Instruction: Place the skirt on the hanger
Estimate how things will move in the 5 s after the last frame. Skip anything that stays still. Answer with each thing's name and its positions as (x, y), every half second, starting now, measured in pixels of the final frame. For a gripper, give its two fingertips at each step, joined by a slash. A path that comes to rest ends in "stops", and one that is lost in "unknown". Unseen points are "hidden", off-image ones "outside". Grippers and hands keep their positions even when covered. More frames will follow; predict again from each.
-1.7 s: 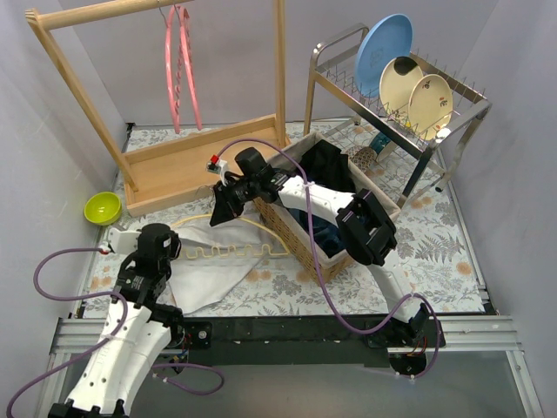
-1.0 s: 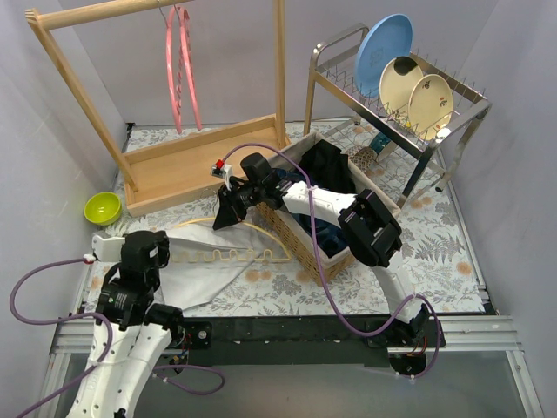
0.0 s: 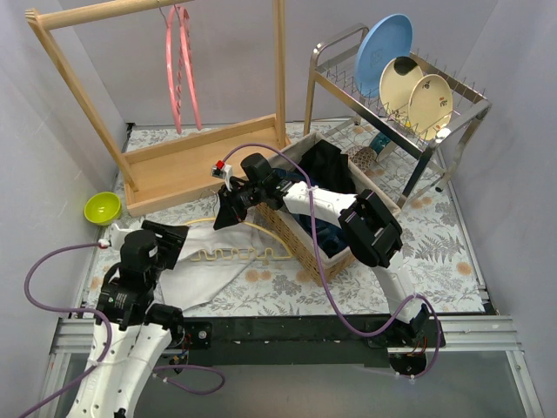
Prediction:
robot's left gripper: (180, 242)/(185, 228) (201, 250)/(210, 238) (195, 260)/(203, 243) (193, 255)/(197, 243) (192, 247)/(192, 247) (185, 236)/(185, 236) (177, 231)/(177, 231) (181, 256)/(182, 252) (199, 253)/(207, 236) (213, 262)/(220, 241) (219, 268)/(230, 247)

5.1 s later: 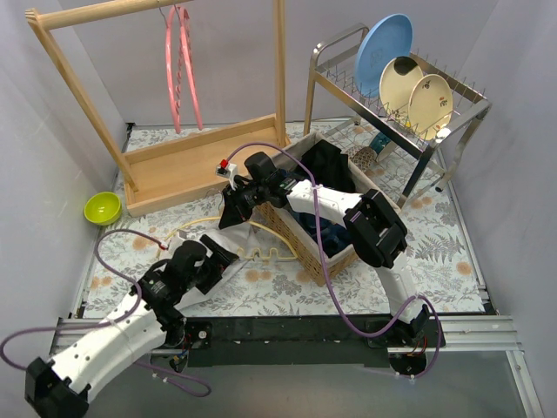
yellow hanger: (227, 236) (227, 236) (227, 236) (227, 236) (227, 236) (227, 236) (227, 234) (227, 226) (228, 221) (229, 219) (244, 213)
white skirt: (209, 263) (209, 263) (209, 263) (209, 263) (209, 263) (208, 263) (209, 260) (212, 254) (211, 248) (209, 244) (219, 243)
robot's left gripper: (221, 275)/(235, 256) (215, 272)/(231, 257) (222, 259)/(237, 245) (221, 258)/(231, 249) (220, 250)/(221, 249) (217, 243)/(217, 243) (214, 238)/(214, 238) (209, 242)/(209, 242) (211, 253)/(211, 253) (203, 263)/(203, 263) (189, 272)/(191, 270)
robot's right gripper: (220, 226)/(221, 224) (220, 226)/(221, 225) (220, 227)/(221, 225) (219, 226)/(221, 225) (219, 226)/(221, 224) (219, 226)/(220, 225) (219, 227)/(220, 226) (223, 220)/(224, 218) (227, 209)/(228, 206) (232, 212)/(233, 209) (241, 205)/(241, 201)

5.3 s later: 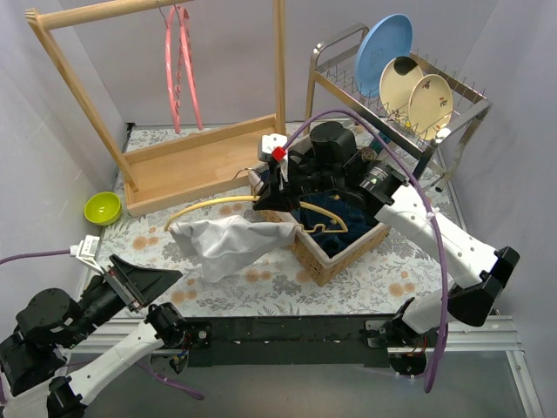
yellow hanger: (257, 210) (295, 204) (324, 197) (325, 192) (320, 185) (314, 176) (312, 174) stops
white skirt: (229, 243) (265, 233) (292, 221) (290, 215) (288, 210) (283, 202) (278, 199) (278, 198) (279, 197) (281, 198) (290, 204)
robot's left gripper: (178, 278)/(182, 272) (229, 252)/(244, 257) (255, 240)/(271, 256) (259, 230)/(277, 242) (259, 210)/(275, 222) (293, 221)/(314, 233) (290, 223)/(298, 227) (292, 218)/(299, 222) (300, 220)/(315, 226) (308, 222)/(308, 222) (318, 221)/(318, 221)
robot's right gripper: (252, 206)/(252, 202) (308, 196)/(309, 190) (321, 188)/(323, 183) (323, 180)/(324, 176) (315, 175)/(316, 172) (310, 160)/(312, 157) (306, 159)/(309, 157) stops

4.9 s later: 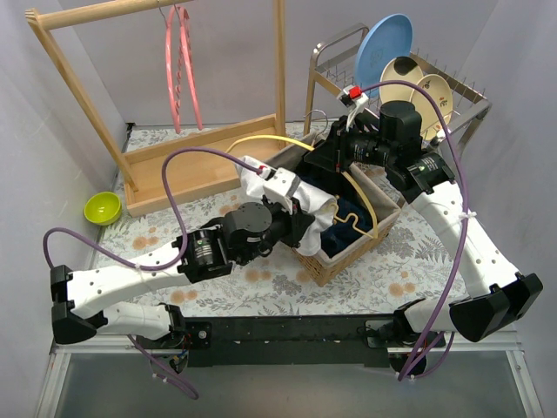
yellow hanger: (309, 172) (308, 176) (317, 157) (313, 191) (302, 222) (287, 229) (277, 227) (301, 134) (275, 74) (276, 82) (296, 157)
white skirt: (290, 204) (292, 206) (302, 192) (313, 217) (305, 236) (293, 249) (282, 253) (292, 179) (264, 105) (262, 109) (286, 192)
robot's left gripper: (314, 217)/(314, 218) (335, 250)/(339, 254) (262, 219)/(285, 233) (245, 187)/(276, 215) (258, 237)/(266, 253) (251, 246)/(252, 247) (235, 240)/(236, 242) (173, 193)/(206, 216) (192, 214)/(224, 233) (193, 217)/(225, 234) (201, 204)/(229, 231)
robot's right gripper: (305, 156)/(308, 154) (304, 159)/(306, 157) (317, 145)/(319, 141) (305, 191)/(305, 186) (292, 228)/(290, 222) (293, 239)/(287, 224) (302, 224)/(301, 221) (330, 139)/(332, 136) (298, 81)/(301, 79) (294, 74)/(297, 72) (332, 155)/(334, 151)

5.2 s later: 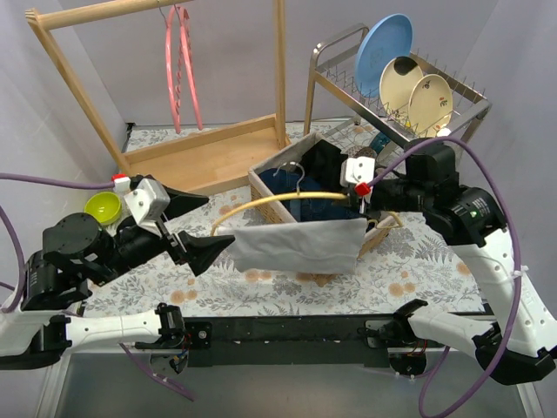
yellow hanger: (305, 206) (296, 237) (282, 246) (268, 248) (264, 193) (263, 120) (261, 48) (254, 34) (251, 36) (258, 40) (261, 43)
white skirt: (295, 246) (286, 269) (270, 278) (255, 281) (250, 225) (247, 151) (244, 77) (242, 59) (238, 60) (251, 70) (254, 74)
robot's left gripper: (213, 203)/(237, 237) (269, 241)/(283, 266) (265, 256)/(265, 258) (240, 260)/(241, 262) (209, 218)/(236, 245) (197, 228)/(225, 250) (210, 228)/(239, 250) (212, 227)/(240, 248) (216, 228)/(244, 248) (216, 229)/(244, 249) (221, 224)/(253, 239)
robot's right gripper: (330, 203)/(331, 198) (321, 228)/(320, 224) (317, 241)/(314, 233) (312, 248)/(311, 245) (325, 204)/(325, 200) (312, 92)/(315, 89) (288, 71)/(291, 69) (284, 58)/(288, 56) (274, 65)/(278, 63) (274, 62)/(284, 54) (307, 107)/(324, 78)

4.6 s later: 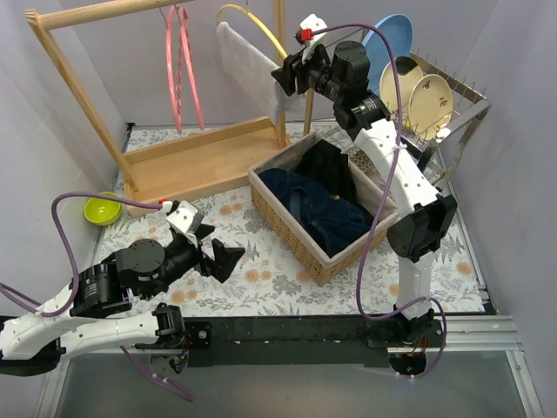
blue denim skirt: (317, 212) (317, 212) (317, 212) (318, 204) (316, 176) (289, 211) (293, 221) (273, 226) (250, 246) (245, 253) (245, 253)
robot's left gripper: (216, 229)/(244, 248) (229, 222)/(261, 236) (203, 206)/(235, 207) (183, 214)/(214, 211) (172, 214)/(204, 208) (207, 220)/(231, 244) (252, 215)/(252, 215) (154, 172)/(154, 172) (202, 190)/(202, 190) (230, 228)/(248, 232) (210, 228)/(235, 227)
robot's right gripper: (272, 71)/(287, 58) (319, 139)/(332, 107) (306, 209)/(316, 191) (306, 185)/(306, 185) (287, 82)/(287, 82) (247, 143)/(247, 143) (247, 165)/(247, 165) (268, 153)/(268, 153) (267, 197)/(267, 197) (288, 243)/(286, 228) (292, 256)/(286, 234)

